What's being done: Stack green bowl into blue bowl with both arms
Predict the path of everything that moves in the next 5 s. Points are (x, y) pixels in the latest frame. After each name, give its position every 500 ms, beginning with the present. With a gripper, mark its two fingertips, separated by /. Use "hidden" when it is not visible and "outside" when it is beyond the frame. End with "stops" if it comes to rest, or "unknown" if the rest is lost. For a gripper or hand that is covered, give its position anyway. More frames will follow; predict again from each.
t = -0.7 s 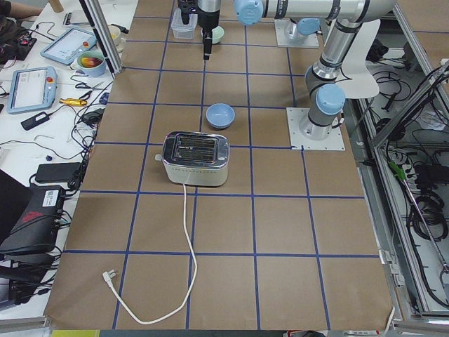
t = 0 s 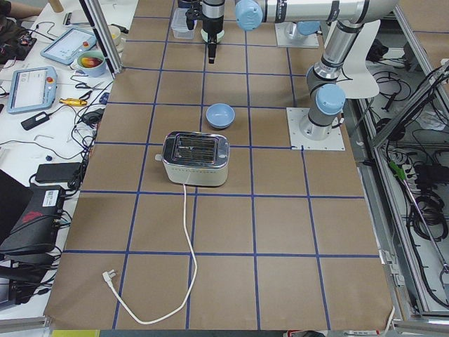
blue bowl: (220, 116) (220, 116) (220, 117) (220, 119) (218, 113) (214, 91) (214, 78) (214, 67) stops
left gripper: (211, 63)/(211, 60) (223, 89)/(223, 84) (226, 103)/(226, 99) (223, 110)/(223, 107) (219, 106)/(219, 104) (215, 83)/(215, 81) (214, 71)/(214, 68) (213, 60)/(213, 57) (207, 60)/(207, 56) (197, 65)/(198, 61) (199, 63)/(199, 59)
right gripper: outside outside outside outside outside (209, 10)/(209, 8) (210, 18)/(210, 16) (211, 27)/(211, 24) (212, 29)/(212, 27) (212, 29)/(212, 27) (212, 37)/(212, 35)

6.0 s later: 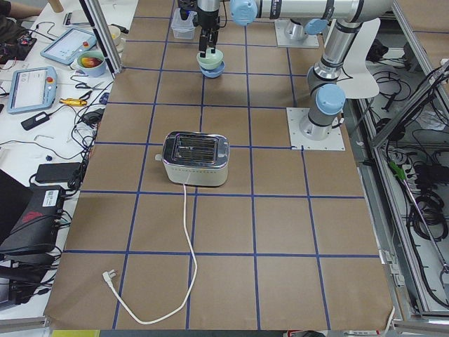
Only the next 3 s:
right gripper: (213, 53)/(213, 51) (213, 54)/(213, 51) (211, 49)/(211, 45) (209, 42)/(209, 39) (210, 35)/(210, 32) stops

